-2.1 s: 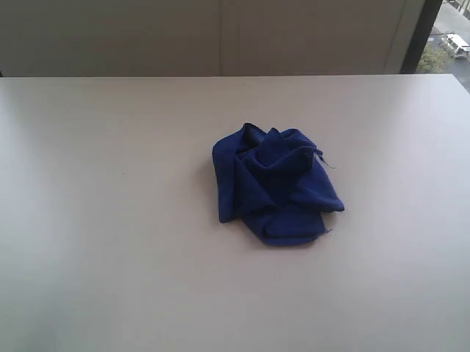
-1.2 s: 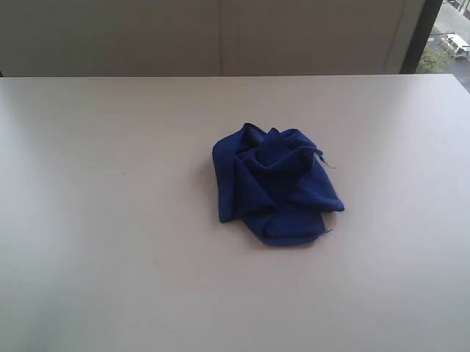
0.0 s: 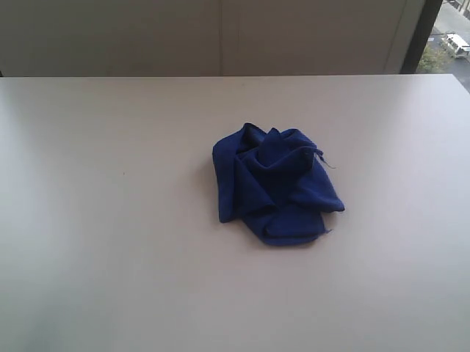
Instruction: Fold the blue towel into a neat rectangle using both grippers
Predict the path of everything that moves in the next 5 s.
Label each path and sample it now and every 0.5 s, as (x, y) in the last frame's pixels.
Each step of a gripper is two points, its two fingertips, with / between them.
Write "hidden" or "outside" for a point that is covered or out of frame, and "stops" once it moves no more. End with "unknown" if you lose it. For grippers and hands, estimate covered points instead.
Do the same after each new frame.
robot's right gripper: outside (410, 124)/(411, 124) (331, 132)/(331, 132) (290, 150)/(317, 147) (290, 157)/(316, 154) (301, 153)/(302, 153) (322, 119)/(322, 118) stops

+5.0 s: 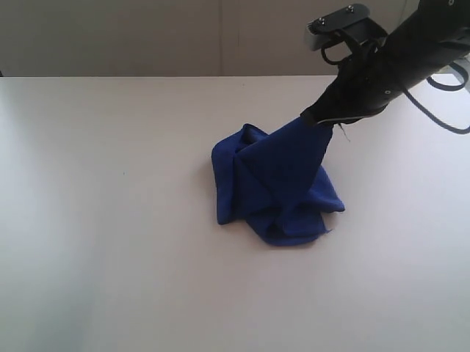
robot's left gripper: outside outside outside (22, 214)/(25, 214) (147, 184)/(149, 184) (208, 190)/(230, 195) (211, 209)/(244, 216) (214, 208)/(245, 216) (199, 203)/(227, 209) (197, 204)/(226, 208) (214, 208)/(228, 211)
robot's right gripper: (323, 120)/(324, 119) (318, 108)/(319, 107) (318, 111)/(319, 110) (318, 112)/(319, 111) (318, 112)/(319, 112) (319, 116)/(319, 116) stops

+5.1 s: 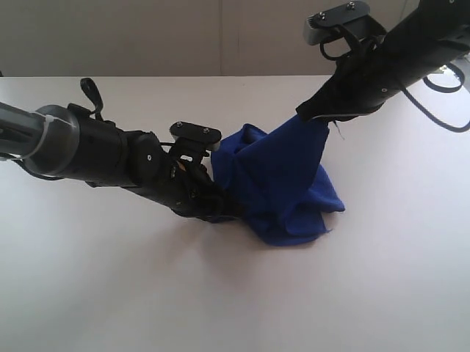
blue towel: (277, 180) (277, 173) (257, 177) (247, 221) (265, 251) (255, 238) (261, 219) (261, 217) (261, 214) (262, 211) (264, 204)
robot's left gripper: (218, 208)/(224, 209) (212, 160)/(215, 161) (52, 107)/(55, 110) outside (58, 141)/(62, 142) (100, 156)/(103, 157) (109, 140)/(112, 140) (113, 144)/(116, 144) (113, 140)/(116, 140) (114, 144)/(117, 145) (119, 138)/(122, 139)
robot's right gripper: (319, 117)/(319, 117) (343, 91)/(344, 90) (454, 15)/(455, 14) outside (454, 103)/(455, 102) (383, 127)/(384, 126) (403, 118)/(404, 117) (393, 133)/(394, 132) (382, 133)/(383, 133) (391, 133)/(392, 132) (394, 127)/(395, 127)

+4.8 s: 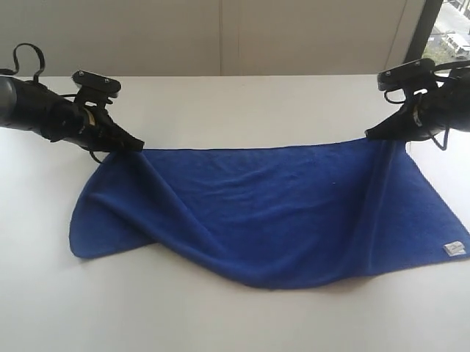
blue towel: (264, 208) (264, 198) (264, 193) (264, 193) (264, 193) (264, 193) (264, 193) (263, 193) (262, 193) (255, 194) (244, 197)
robot's left gripper: (119, 140)/(122, 140) (98, 136)/(101, 136) (87, 128)/(116, 136) (55, 103)/(72, 108) (93, 144)/(95, 144) (99, 195)/(101, 195) (77, 250)/(79, 251) (59, 237)/(61, 238) (84, 235)/(86, 236) (37, 264)/(39, 266) (35, 215)/(37, 217)
robot's right gripper: (398, 130)/(399, 130) (404, 118)/(405, 118) (395, 137)/(419, 131) (441, 96)/(451, 95) (431, 163)/(431, 163) (416, 187)/(416, 187) (411, 197)/(412, 197) (412, 198)/(412, 198) (412, 198)/(412, 198) (410, 195)/(411, 195) (410, 188)/(410, 188)

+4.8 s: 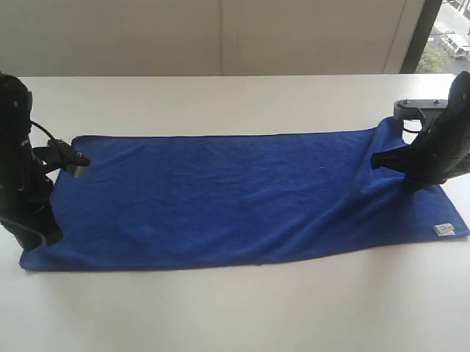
robot's left gripper: (28, 246)/(30, 247) (75, 193)/(78, 194) (80, 204)/(82, 204) (82, 204)/(84, 205) (84, 167)/(87, 168) (21, 173)/(24, 173) outside outside outside stops
robot's right gripper: (409, 191)/(409, 191) (423, 208)/(424, 208) (451, 233)/(451, 233) outside (468, 176)/(468, 176) (454, 176)/(454, 176) (454, 170)/(454, 170) (466, 157)/(467, 157) (464, 137)/(464, 137) (449, 143)/(450, 143) (423, 155)/(457, 161)

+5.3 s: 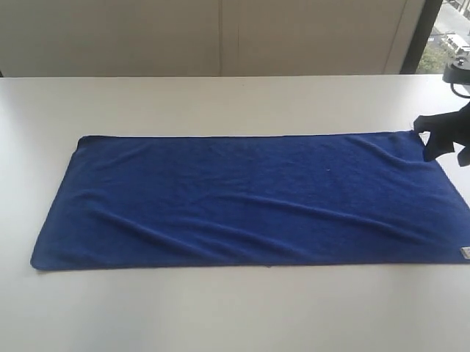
blue towel: (250, 200) (250, 200) (250, 200) (266, 200) (281, 200) (296, 199) (302, 196) (273, 191) (241, 195) (227, 199) (218, 199)
robot's right gripper: (426, 158)/(460, 163) (427, 159)/(462, 163) (416, 175)/(458, 179) (419, 186)/(454, 188) (442, 185)/(443, 185) outside outside (398, 78)/(399, 78) (287, 86)/(288, 86) (182, 130)/(183, 129) (196, 94)/(197, 93)

